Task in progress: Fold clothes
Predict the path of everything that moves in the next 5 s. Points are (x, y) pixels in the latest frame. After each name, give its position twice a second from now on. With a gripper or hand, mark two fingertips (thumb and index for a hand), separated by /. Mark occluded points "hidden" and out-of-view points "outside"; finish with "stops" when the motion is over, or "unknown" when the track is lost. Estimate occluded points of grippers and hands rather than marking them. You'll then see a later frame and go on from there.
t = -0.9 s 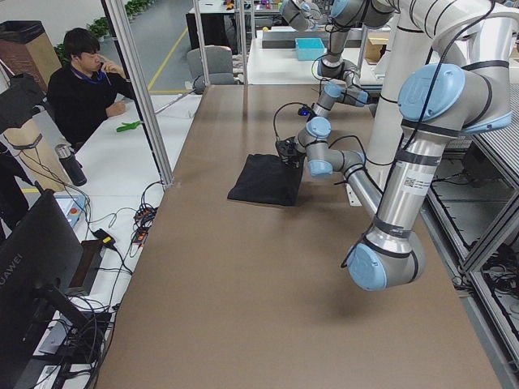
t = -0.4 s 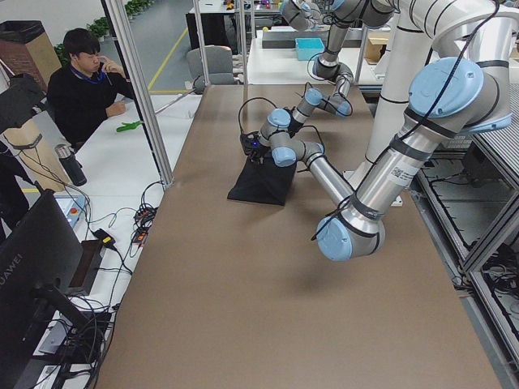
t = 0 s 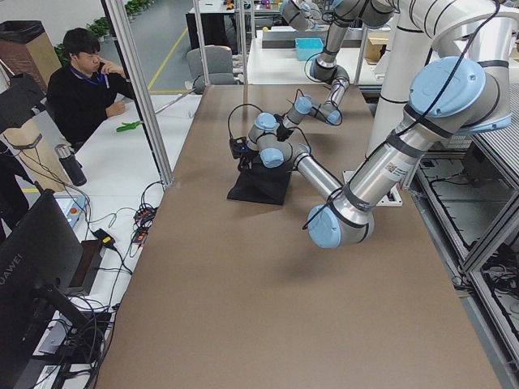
left gripper: (240, 169)/(242, 169) (234, 174)/(238, 173) (231, 175)/(236, 174) (230, 176)/(234, 175) (230, 177)/(234, 176) (230, 177)/(234, 176) (233, 179)/(237, 178) (239, 182)/(243, 180) (244, 186)/(248, 182) (236, 193)/(240, 190) (222, 202)/(227, 200)
right gripper: (274, 144)/(277, 145) (269, 146)/(273, 147) (266, 145)/(272, 147) (270, 149)/(276, 150) (276, 155)/(280, 156) (254, 154)/(257, 155) (240, 151)/(243, 152) (232, 147)/(235, 148) (224, 143)/(227, 144) (226, 141)/(228, 142) (231, 140)/(233, 141)
hand on the right: (101, 67)/(98, 57) (103, 69)/(101, 61) (105, 72)/(105, 68) (106, 72)/(108, 70) (104, 69)/(106, 67) (102, 67)/(100, 61) stops

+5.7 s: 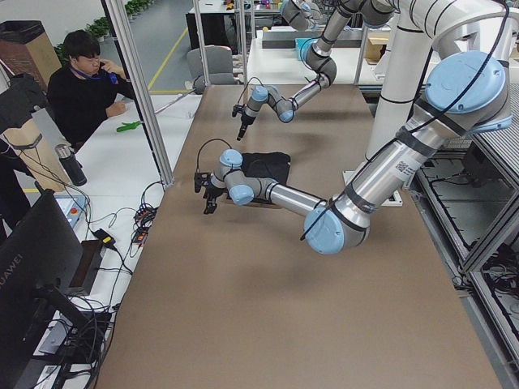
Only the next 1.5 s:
left gripper: (205, 214)/(211, 212) (192, 276)/(200, 275) (179, 338)/(190, 337) (169, 387)/(182, 387)
right gripper: (238, 139)/(240, 140) (249, 110)/(252, 111) (260, 81)/(264, 81) (269, 57)/(274, 57)
hand on the left: (123, 101)/(126, 106) (124, 109)/(127, 114) (126, 117)/(127, 122) (126, 123)/(128, 128)

